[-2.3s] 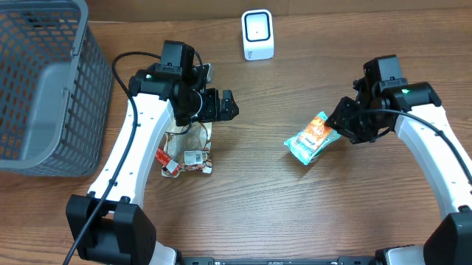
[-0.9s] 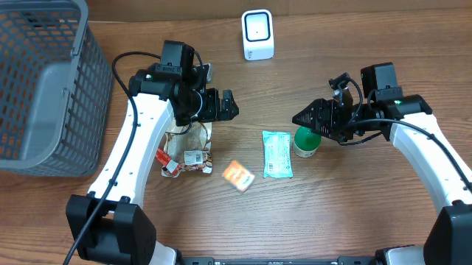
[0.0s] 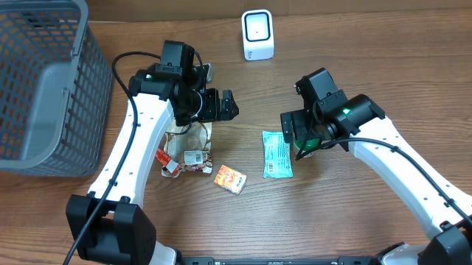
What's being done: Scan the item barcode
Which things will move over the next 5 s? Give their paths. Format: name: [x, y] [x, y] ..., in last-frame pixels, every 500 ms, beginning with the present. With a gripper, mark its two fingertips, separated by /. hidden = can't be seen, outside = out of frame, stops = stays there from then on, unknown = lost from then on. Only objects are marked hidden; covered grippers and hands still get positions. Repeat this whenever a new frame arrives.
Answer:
jar with green lid: [306, 142] [306, 142] [308, 141] [311, 141] [325, 137] hidden hidden [327, 136] hidden hidden hidden
robot's left gripper: [204, 116]/[237, 112] [204, 116]/[237, 112] [204, 116]/[237, 112] [204, 116]/[237, 112] [204, 116]/[237, 112] [204, 116]/[237, 112] [204, 116]/[237, 112] [204, 116]/[237, 112] [204, 115]/[237, 111] [178, 118]/[213, 111] [151, 123]/[185, 110]
robot's right gripper: [288, 128]/[324, 121] [291, 140]/[323, 124] [292, 143]/[322, 131] [303, 141]/[334, 130] [317, 135]/[351, 125] [261, 140]/[285, 128] [236, 180]/[255, 163] [249, 171]/[270, 156] [254, 160]/[274, 148] [250, 165]/[263, 156] [235, 171]/[247, 160]

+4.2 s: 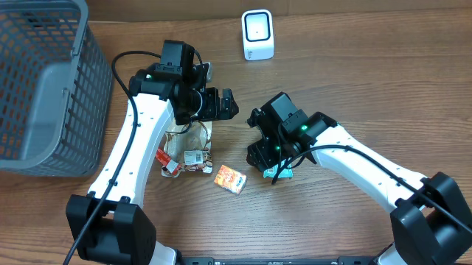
robot's left gripper: [203, 114]/[236, 110] [160, 120]/[195, 110] [151, 123]/[185, 110] stops
robot's right gripper: [250, 162]/[267, 152] [246, 163]/[258, 154] [232, 179]/[244, 168] [234, 179]/[244, 165] [235, 177]/[242, 164] [237, 181]/[244, 168] [221, 181]/[227, 168] [215, 194]/[220, 187] [213, 186]/[213, 186] [225, 191]/[225, 191] [226, 184]/[226, 184]

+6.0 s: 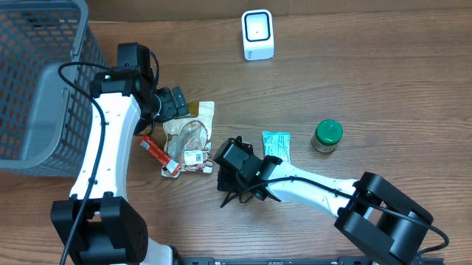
robot's right gripper: [224, 182]/[224, 182] [240, 182]/[240, 182] [234, 170]/[234, 170] [239, 156]/[239, 156] [254, 169]/[254, 169] [251, 172]/[251, 172] [250, 172]/[250, 172] [250, 173]/[250, 173] [250, 173]/[250, 173] [237, 167]/[239, 168] [221, 163]/[227, 164]

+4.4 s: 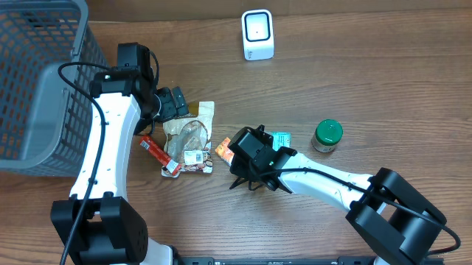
robot's right gripper: [238, 166]/[240, 167] [225, 163]/[229, 164] [219, 163]/[233, 159] [239, 155]/[253, 146] [231, 145]/[245, 130] [228, 157]/[239, 142] [223, 159]/[244, 133] [233, 149]/[241, 140] [234, 154]/[238, 149] [235, 152]/[236, 152] [241, 149]/[241, 149]

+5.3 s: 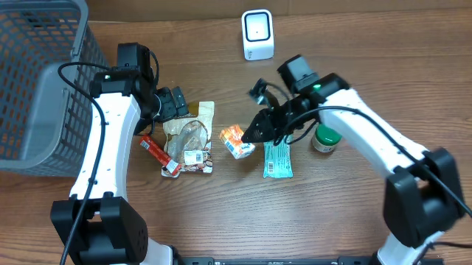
orange tissue pack: [237, 141] [240, 140] [257, 133] [268, 129] [268, 129] [268, 127] [299, 130] [348, 183] [352, 186] stops
robot's right gripper: [246, 140]/[246, 140] [255, 137]/[255, 137] [280, 129]/[280, 129] [285, 128]/[285, 128] [285, 128]/[285, 128] [285, 127]/[285, 127] [312, 131]/[312, 131] [313, 126]/[313, 126] [326, 132]/[332, 132] [376, 148]/[397, 155] [360, 176]/[370, 181]

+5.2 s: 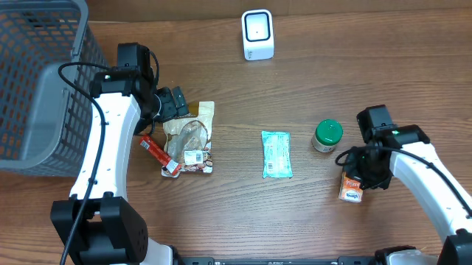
orange tissue pack: [352, 186] [352, 186] [351, 186] [347, 183] [342, 179] stops
robot's right gripper: [350, 177]/[358, 180] [341, 177]/[351, 179] [340, 179]/[350, 181] [340, 180]/[351, 183] [333, 175]/[342, 180] [331, 168]/[341, 172] [332, 170]/[341, 172] [324, 172]/[333, 174] [325, 170]/[336, 172] [327, 171]/[338, 173] [331, 175]/[336, 176]

